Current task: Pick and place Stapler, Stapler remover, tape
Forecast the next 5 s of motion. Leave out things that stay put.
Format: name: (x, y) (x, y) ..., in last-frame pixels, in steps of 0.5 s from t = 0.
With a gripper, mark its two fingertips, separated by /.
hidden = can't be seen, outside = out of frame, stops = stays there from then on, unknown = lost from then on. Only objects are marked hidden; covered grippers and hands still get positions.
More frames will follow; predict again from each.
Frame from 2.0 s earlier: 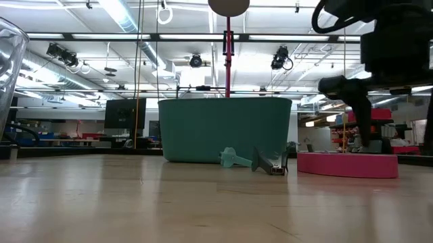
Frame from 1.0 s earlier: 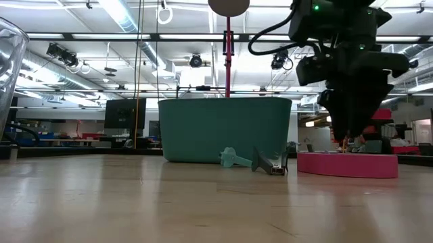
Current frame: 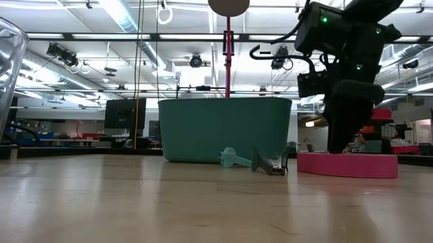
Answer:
pink tape roll: (347, 165) (349, 165) (346, 157) (340, 144) (321, 108) (279, 40) hidden hidden hidden hidden hidden
robot's right gripper: (331, 153)/(330, 153) (339, 165)/(337, 163) (337, 164)/(336, 163) (329, 156)/(329, 156) (316, 123)/(315, 124) (277, 66)/(278, 70) outside outside outside outside outside

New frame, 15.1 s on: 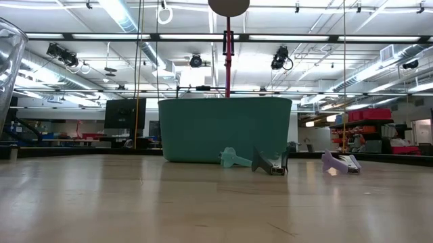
robot's left gripper: outside (87, 0)/outside outside (121, 4)/outside (121, 3)/outside (123, 4)/outside (124, 4)/outside stops
robot's right gripper: outside outside outside (294, 31)/(294, 31) (321, 77)/(321, 77) (328, 81)/(328, 81) (342, 74)/(335, 76) (347, 76)/(324, 75) (338, 91)/(310, 83) (342, 117)/(311, 111) (345, 147)/(314, 142)

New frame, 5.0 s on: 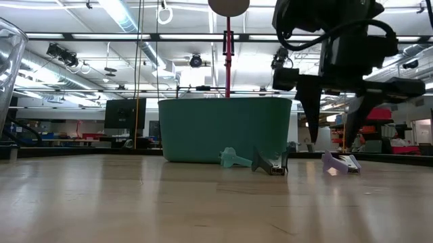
purple staple remover: (341, 163) (341, 163) (341, 163) (341, 163) (341, 163) (345, 164) (329, 150) (302, 103) (350, 29) (402, 1) hidden
robot's right gripper: (345, 147)/(314, 142) (333, 150)/(310, 146) (333, 149)/(313, 146) (332, 150)/(312, 147) (331, 153)/(319, 151) (332, 157)/(331, 157) (321, 143)/(321, 143) (296, 94)/(296, 94) (338, 34)/(338, 34) outside outside

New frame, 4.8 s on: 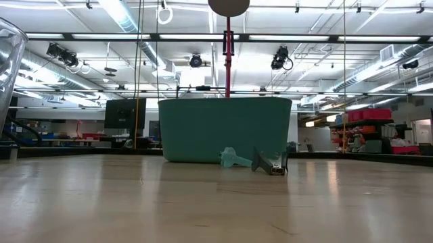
robot's right gripper: outside outside outside outside/(384, 7) (355, 38)/(326, 40) (316, 83)/(293, 79) (304, 117)/(280, 110) (300, 122)/(281, 117) (310, 131)/(284, 125) (296, 137)/(274, 128) (299, 150)/(277, 141)

